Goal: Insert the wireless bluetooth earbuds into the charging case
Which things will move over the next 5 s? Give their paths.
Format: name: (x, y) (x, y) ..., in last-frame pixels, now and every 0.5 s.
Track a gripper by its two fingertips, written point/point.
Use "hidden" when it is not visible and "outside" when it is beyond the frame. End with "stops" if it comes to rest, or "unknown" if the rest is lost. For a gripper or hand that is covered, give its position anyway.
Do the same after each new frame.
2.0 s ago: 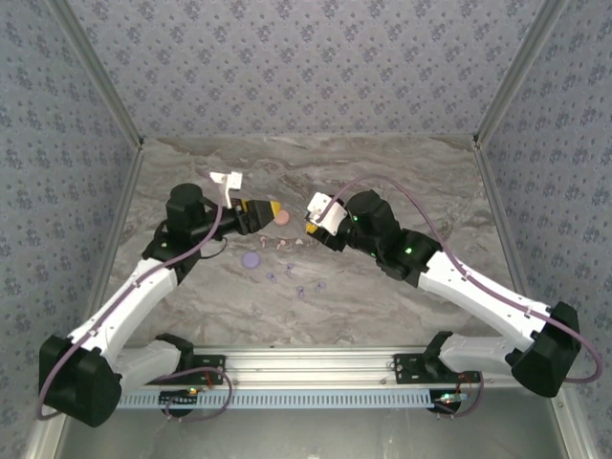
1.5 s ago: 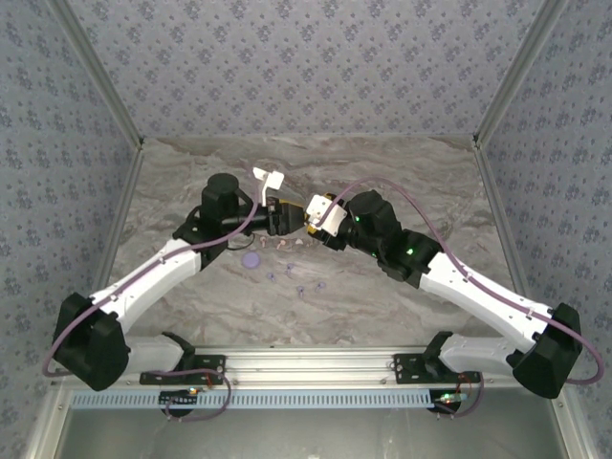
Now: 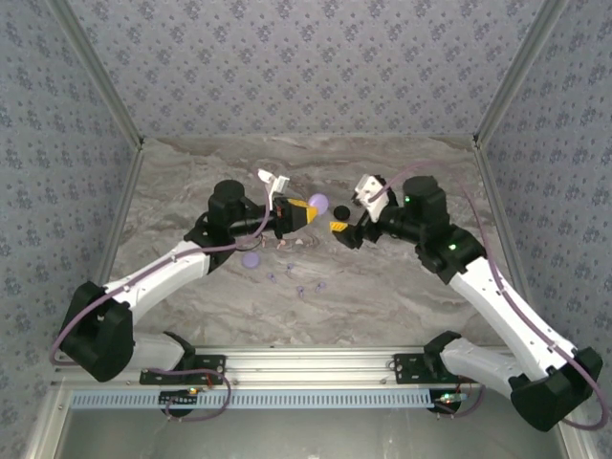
purple charging case: (318, 204) (323, 204) (323, 201) (323, 203) (287, 202) (255, 201) (245, 202) (247, 205) (253, 207) (259, 209) (285, 211)
robot's left gripper: (314, 209)/(315, 210) (319, 209)/(320, 211) (319, 207)/(320, 210) (318, 210)/(320, 213) (286, 211)/(288, 213) (252, 210)/(255, 212) (246, 213)/(250, 215) (247, 214)/(250, 216) (247, 214)/(251, 216) (250, 215)/(254, 217) (284, 218)/(287, 221)
robot's right gripper: (332, 223)/(353, 190) (331, 208)/(348, 188) (328, 198)/(346, 180) (332, 185)/(350, 169) (340, 214)/(360, 208) (306, 272)/(323, 266) (296, 285)/(309, 278) (295, 291)/(305, 284) (298, 290)/(304, 285) (307, 262)/(313, 258) (337, 210)/(344, 206)

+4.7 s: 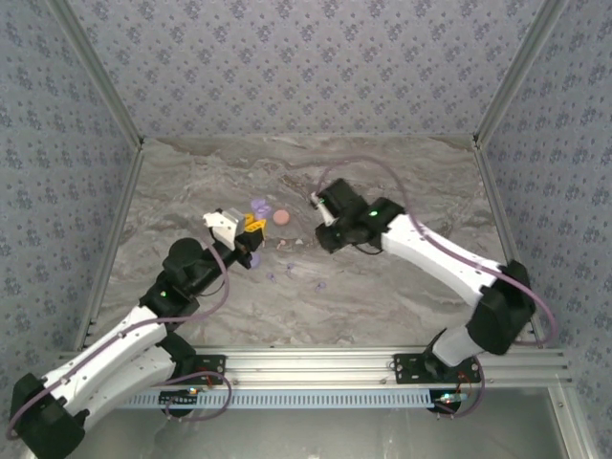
purple charging case: (261, 209) (301, 212) (313, 214) (322, 216) (322, 216) (322, 215) (320, 211) (319, 200) (319, 178) (320, 162) (325, 165)
purple earbud: hidden hidden hidden hidden hidden hidden hidden (322, 200) (322, 178) (322, 162) hidden
robot's left gripper: (260, 218)/(263, 220) (299, 220)/(301, 223) (317, 221)/(319, 224) (318, 223)/(319, 226) (318, 223)/(319, 226) (319, 222)/(320, 225) (319, 219)/(320, 222) (309, 217)/(310, 220) (307, 188)/(309, 191) (320, 172)/(322, 176) (323, 174)/(325, 178)
robot's right gripper: (323, 238)/(330, 234) (338, 204)/(344, 199) (329, 207)/(334, 199) (323, 208)/(328, 200) (321, 210)/(326, 203) (319, 212)/(324, 205) (319, 205)/(331, 187) (337, 197)/(355, 187) (334, 162)/(357, 154) (332, 150)/(353, 142) (319, 167)/(336, 158)

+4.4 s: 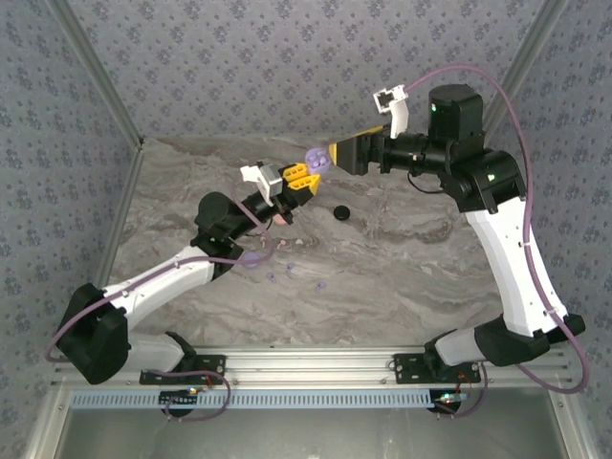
robot's left gripper: (315, 170)/(317, 174) (322, 174)/(324, 178) (324, 173)/(326, 177) (325, 174)/(327, 177) (327, 174)/(329, 178) (327, 173)/(329, 177) (327, 174)/(329, 177) (328, 174)/(330, 178) (328, 174)/(330, 178) (328, 174)/(330, 178) (321, 180)/(323, 183)
robot's right gripper: (332, 149)/(354, 141) (321, 162)/(340, 153) (320, 169)/(337, 161) (320, 171)/(336, 162) (316, 171)/(333, 161) (316, 170)/(340, 157) (323, 171)/(343, 160) (321, 171)/(339, 161) (320, 171)/(338, 161) (318, 173)/(335, 163) (338, 177)/(361, 167)

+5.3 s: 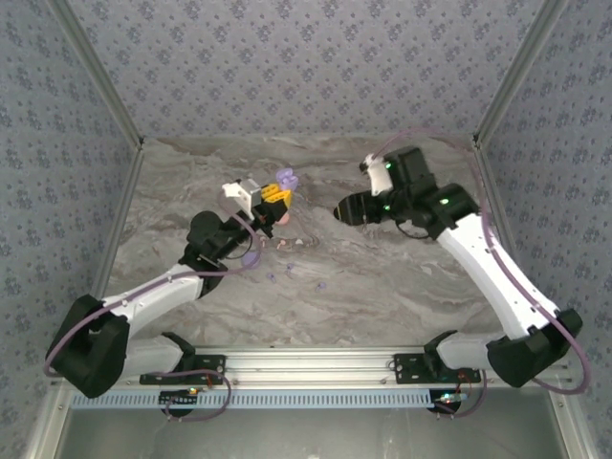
purple charging case: (287, 181) (269, 195) (266, 195) (266, 195) (267, 196) (266, 196) (264, 196) (270, 193) (305, 191) (331, 194) (336, 195)
purple earbud: (292, 181) (274, 195) (271, 194) (271, 194) (272, 195) (270, 195) (269, 195) (275, 193) (310, 191) (336, 195) (339, 196)
robot's left gripper: (286, 188)/(288, 190) (268, 203)/(271, 205) (265, 203)/(268, 204) (265, 203)/(268, 204) (266, 204)/(268, 205) (265, 204)/(267, 206) (264, 204)/(267, 206) (265, 204)/(268, 206) (304, 191)/(307, 194) (330, 203)/(332, 206) (332, 201)/(334, 204)
robot's right gripper: (342, 210)/(365, 204) (312, 278)/(334, 271) (307, 281)/(325, 272) (314, 288)/(330, 280) (319, 292)/(333, 284) (314, 284)/(328, 277) (317, 286)/(326, 281) (318, 276)/(324, 273) (337, 200)/(343, 200) (348, 175)/(354, 177) (342, 181)/(347, 183)

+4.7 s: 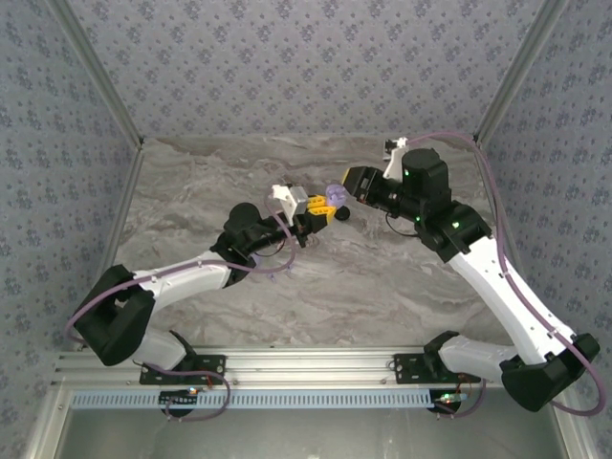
robot's right gripper: (344, 176)/(349, 179) (342, 182)/(347, 185) (340, 183)/(345, 186) (339, 176)/(345, 178) (340, 177)/(345, 179) (341, 175)/(346, 177) (339, 174)/(345, 175) (340, 177)/(345, 179) (340, 180)/(348, 183) (350, 169)/(370, 172) (358, 173)/(381, 165)

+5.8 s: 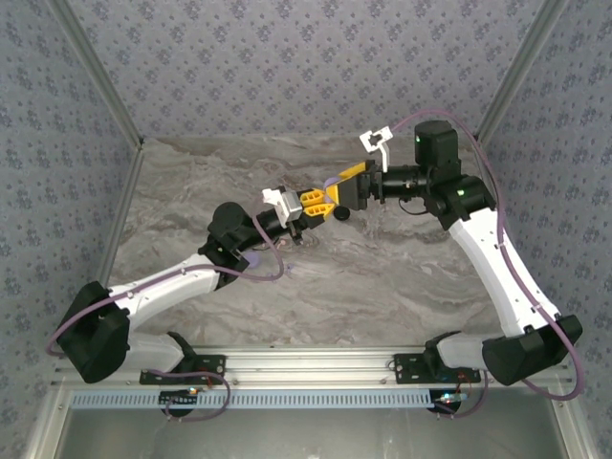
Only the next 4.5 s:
purple charging case: (334, 190) (335, 193) (335, 196) (335, 207) (337, 222) (346, 236) (341, 238) stops
robot's left gripper: (330, 198)/(332, 202) (330, 197)/(332, 201) (331, 198)/(333, 202) (318, 203)/(321, 205) (333, 229)/(335, 229) (343, 240)/(345, 240) (338, 242)/(346, 239) (319, 224)/(333, 222) (255, 199)/(279, 196) (221, 215)/(245, 206)
robot's right gripper: (328, 191)/(339, 179) (332, 195)/(340, 179) (337, 191)/(354, 175) (367, 190)/(400, 178) (364, 191)/(396, 183) (366, 191)/(398, 183) (368, 192)/(401, 185) (377, 191)/(412, 185) (355, 204)/(387, 199) (287, 210)/(317, 206)

